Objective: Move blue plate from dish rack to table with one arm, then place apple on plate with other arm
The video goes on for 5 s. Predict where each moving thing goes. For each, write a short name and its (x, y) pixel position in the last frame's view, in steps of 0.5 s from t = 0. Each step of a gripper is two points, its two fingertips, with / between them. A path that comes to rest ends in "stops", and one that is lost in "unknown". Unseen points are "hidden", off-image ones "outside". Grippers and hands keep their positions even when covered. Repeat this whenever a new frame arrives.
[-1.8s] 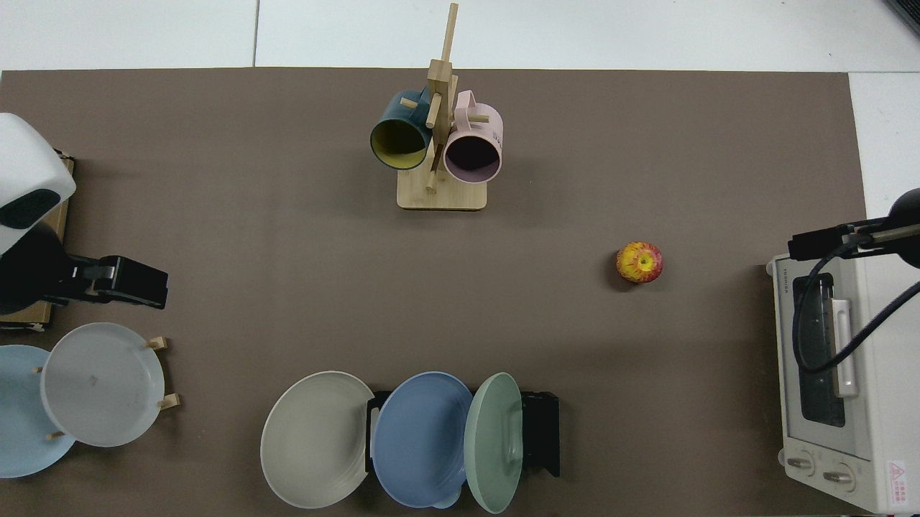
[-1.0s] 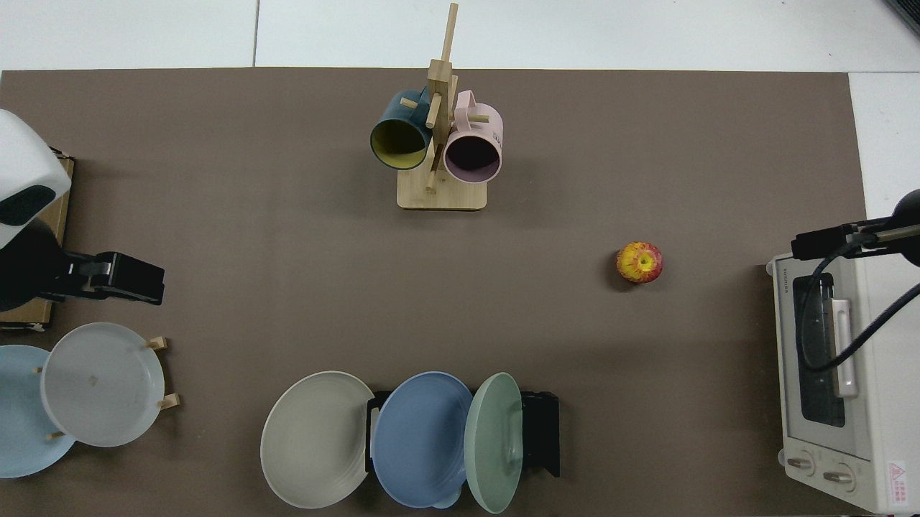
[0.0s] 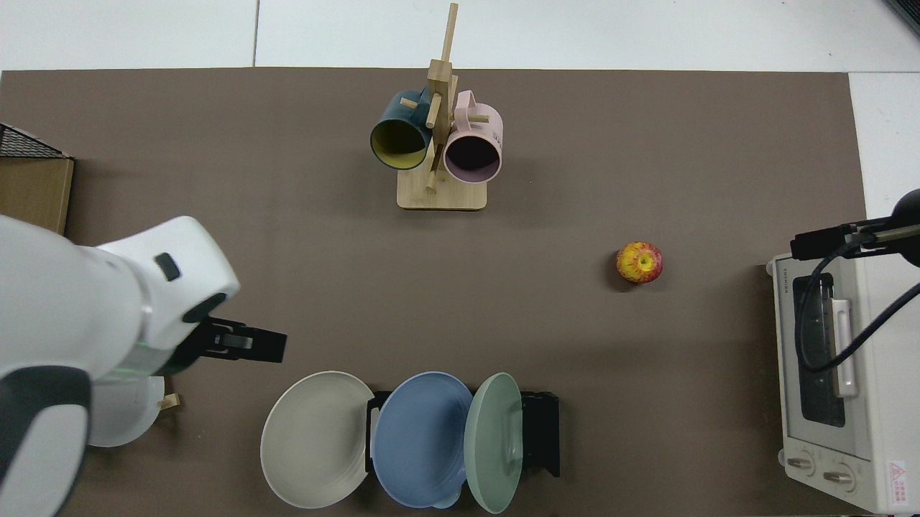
blue plate: (423, 439) (423, 439) (423, 439) (423, 439) (417, 434) (394, 399) (371, 334) (388, 290) (432, 277) (474, 277) (486, 277)
robot's left gripper: (270, 348)/(191, 336) (380, 385)/(316, 373) (421, 434)/(366, 421) (408, 443)/(374, 437) (397, 452)/(389, 451) (360, 415)/(350, 415) (330, 346)/(322, 347) (355, 305)/(349, 306) (399, 292)/(393, 294) (452, 294)/(431, 298) (453, 261)/(403, 265)
robot's right gripper: (876, 241)/(800, 250) (876, 241)/(800, 250) (876, 241)/(800, 250) (876, 241)/(800, 250) (875, 241)/(798, 250) (860, 241)/(785, 252) (842, 210)/(768, 223) (815, 196)/(746, 208) (778, 205)/(716, 217) (725, 234)/(669, 246) (687, 256)/(638, 270)

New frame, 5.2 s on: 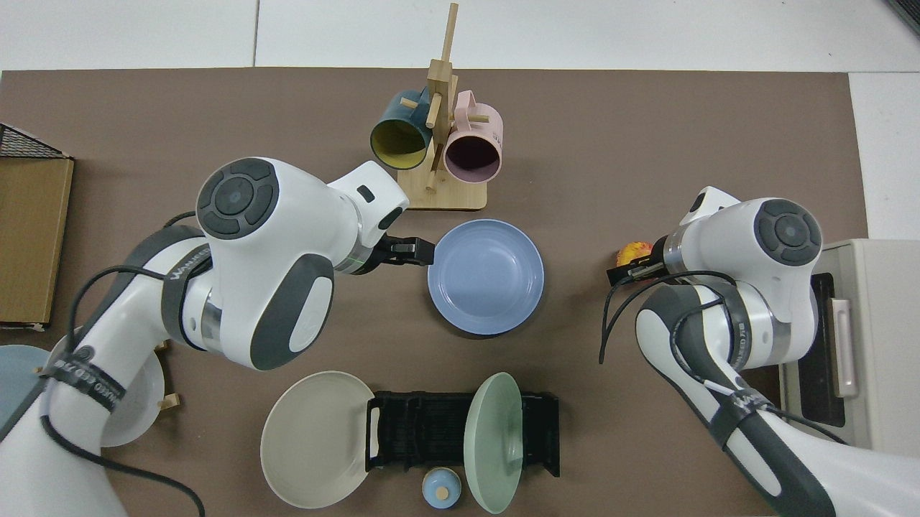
red and yellow apple: (638, 261) (635, 261) (632, 250) (597, 230) (530, 236) (493, 256) (493, 261) (492, 260) stops
robot's left gripper: (423, 259)/(367, 257) (369, 270)/(302, 269) (337, 272)/(264, 270) (276, 273)/(195, 271) (253, 259)/(167, 257) (251, 269)/(164, 268) (252, 272)/(164, 271) (249, 271)/(161, 270) (248, 271)/(160, 270) (237, 267)/(149, 268) (235, 266)/(146, 267)
robot's right gripper: (666, 261)/(618, 276) (667, 264)/(623, 282) (646, 260)/(613, 275) (621, 233)/(584, 246) (529, 257)/(490, 263) (511, 268)/(474, 273) (511, 274)/(475, 278) (522, 278)/(473, 282) (590, 229)/(535, 225) (696, 193)/(636, 195) (773, 220)/(709, 228)

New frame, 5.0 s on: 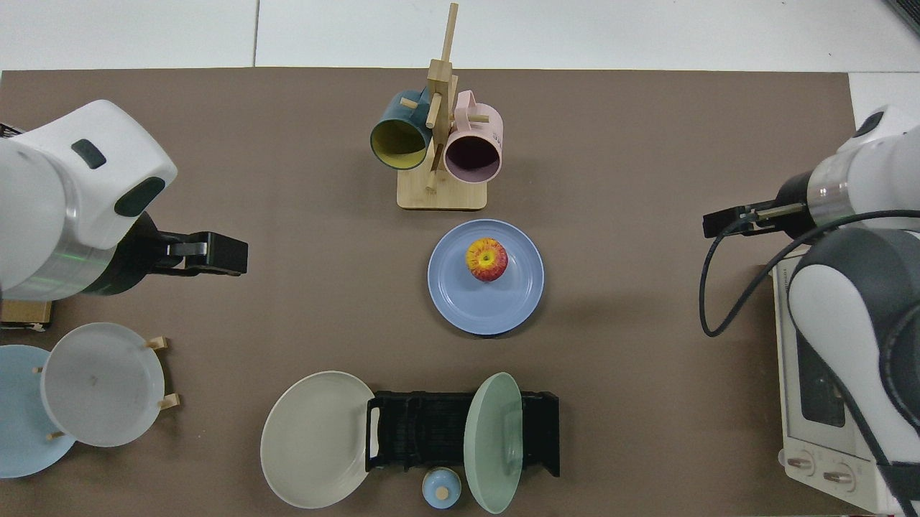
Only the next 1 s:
robot's right gripper: (777, 225)/(712, 233) (811, 271)/(741, 281) (825, 265)/(753, 276)

